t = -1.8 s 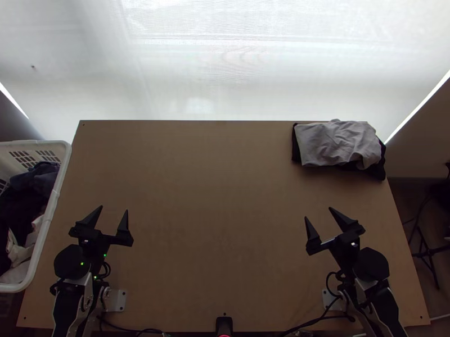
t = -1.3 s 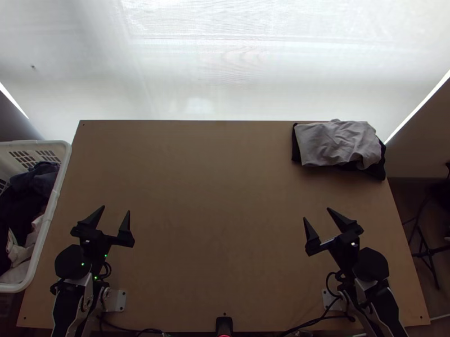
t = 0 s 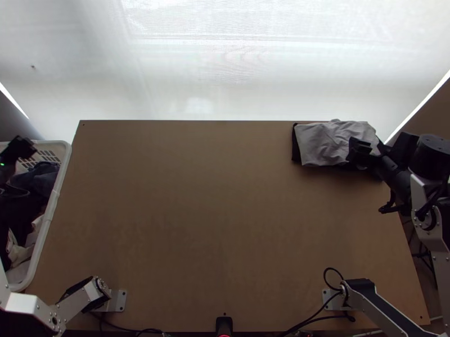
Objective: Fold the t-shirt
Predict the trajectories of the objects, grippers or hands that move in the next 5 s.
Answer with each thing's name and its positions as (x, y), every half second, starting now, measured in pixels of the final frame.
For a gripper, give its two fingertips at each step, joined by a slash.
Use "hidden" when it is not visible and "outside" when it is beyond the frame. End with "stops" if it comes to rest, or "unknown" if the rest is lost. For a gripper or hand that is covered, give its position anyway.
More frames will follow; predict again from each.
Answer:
black t-shirt: (17, 214) (17, 214) (17, 214) (17, 214) (16, 213) (13, 197) (20, 161) (51, 164) (87, 175) (124, 187) (160, 198)
beige garment: (18, 250) (18, 250) (18, 250) (18, 250) (18, 250) (20, 237) (19, 209) (30, 213) stops
robot's left gripper: (5, 169)/(27, 147) outside outside outside/(10, 208) (16, 209)/(16, 209) outside outside outside (23, 96)/(23, 96) (132, 151)/(132, 151) (197, 178)/(197, 178)
robot's right gripper: (347, 136)/(377, 143) (326, 136)/(359, 129) (322, 140)/(355, 124) (330, 131)/(365, 116) (335, 123)/(370, 109) (343, 116)/(380, 103) (346, 125)/(383, 114) (346, 136)/(381, 126) (350, 136)/(387, 126) (352, 135)/(389, 125) (354, 133)/(391, 123)

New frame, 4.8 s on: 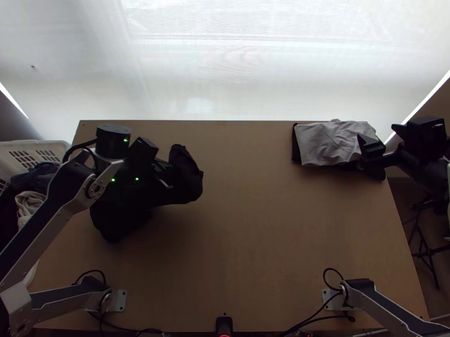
black t-shirt: (146, 194) (181, 203) (216, 212) stops
robot's left gripper: (174, 168)/(174, 168) (236, 190)/(236, 190) (291, 201)/(291, 201) (291, 181)/(304, 197) (237, 159)/(252, 177) (178, 145)/(196, 158) (155, 147)/(174, 158) (150, 146)/(169, 156) (144, 150)/(163, 159) (136, 196)/(150, 197) (137, 208)/(152, 207)
robot's right gripper: (353, 134)/(390, 124) (353, 136)/(389, 127) (350, 139)/(384, 129) (347, 147)/(381, 137) (319, 187)/(343, 185) (303, 187)/(321, 191) (308, 187)/(324, 191) (308, 191)/(317, 193) (305, 195)/(312, 196) (306, 191)/(307, 191) (306, 187)/(306, 187)

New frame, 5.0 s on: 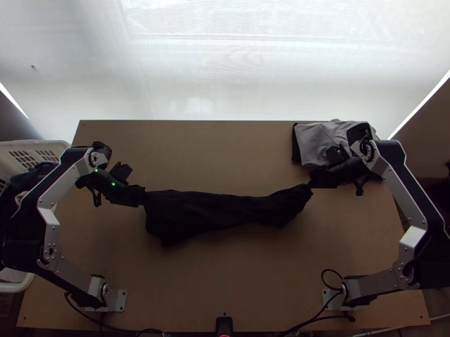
black t-shirt: (219, 211) (219, 213) (219, 212) (220, 212) (221, 211) (220, 211) (224, 194) (228, 177) (227, 176) (223, 186) (219, 196)
robot's left gripper: (137, 208)/(152, 207) (138, 210)/(153, 210) (142, 238)/(156, 243) (157, 245)/(170, 253) (159, 228)/(170, 234) (167, 231)/(167, 231) (150, 201)/(150, 201) (93, 150)/(93, 150) (102, 179)/(102, 179) (114, 195)/(114, 195) (119, 175)/(119, 175)
robot's right gripper: (306, 187)/(306, 187) (311, 191)/(311, 191) (311, 189)/(311, 189) (311, 189)/(311, 189) (313, 191)/(313, 191) (314, 188)/(314, 188) (322, 177)/(322, 177) (370, 122)/(370, 122) (338, 179)/(338, 179) (324, 183)/(324, 183) (325, 162)/(325, 162)

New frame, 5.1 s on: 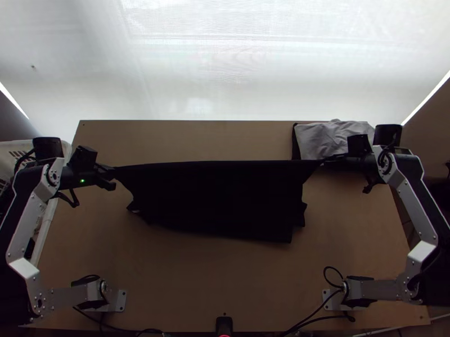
black t-shirt: (218, 198) (218, 200) (219, 201) (219, 202) (219, 200) (219, 191) (219, 182) (231, 166) (237, 229) (245, 233) (235, 215)
robot's left gripper: (121, 173)/(121, 173) (137, 171)/(137, 171) (139, 173)/(139, 173) (142, 176)/(142, 176) (140, 177)/(140, 177) (136, 175)/(136, 175) (126, 164)/(126, 164) (86, 153)/(86, 153) (80, 196)/(80, 196) (111, 217)/(111, 217) (79, 181)/(79, 181)
robot's right gripper: (323, 161)/(323, 161) (316, 155)/(318, 155) (312, 167)/(332, 170) (282, 198)/(300, 202) (275, 201)/(292, 203) (282, 198)/(287, 199) (304, 155)/(304, 155) (370, 124)/(371, 124) (430, 183)/(430, 183) (392, 183)/(392, 183) (442, 150)/(443, 150)

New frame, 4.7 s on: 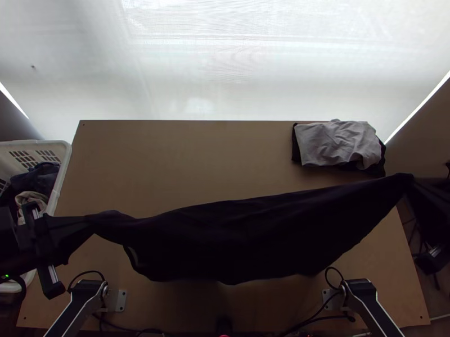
black t-shirt: (249, 235) (226, 202) (224, 256) (240, 263) (238, 237) (236, 211) (235, 191) stops
robot's left gripper: (109, 215)/(109, 215) (45, 170)/(45, 170) (10, 212)/(10, 212) (103, 206)/(103, 206) (149, 169)/(149, 169) (158, 150)/(158, 150) (160, 136)/(160, 136) (144, 141)/(159, 146) (129, 216)/(143, 225) (137, 241)/(148, 250) (150, 233)/(160, 241)
robot's right gripper: (402, 174)/(402, 174) outside outside (394, 175)/(394, 174) (339, 143)/(339, 143) (318, 116)/(318, 116) (313, 109)/(315, 109) (313, 120)/(335, 123) (316, 194)/(340, 198) (309, 227)/(332, 228) (309, 227)/(332, 228)

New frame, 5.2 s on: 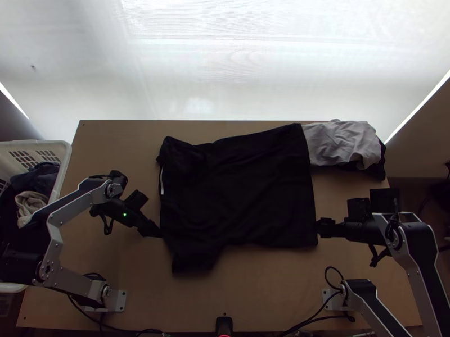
robot's left gripper: (154, 231)/(164, 238) (160, 227)/(169, 235) (167, 234)/(168, 237) (165, 233)/(165, 233) (160, 234)/(160, 234) (154, 234)/(162, 243) (166, 230)/(168, 231) (165, 232)/(165, 232) (160, 231)/(160, 231) (156, 228)/(156, 228) (153, 226)/(153, 226)
robot's right gripper: (310, 226)/(333, 227) (311, 225)/(334, 227) (312, 225)/(334, 227) (310, 229)/(330, 235) (306, 230)/(325, 236) (305, 230)/(325, 236) (305, 230)/(325, 236) (304, 231)/(324, 238) (301, 234)/(319, 242) (302, 234)/(319, 241) (309, 239)/(311, 239)

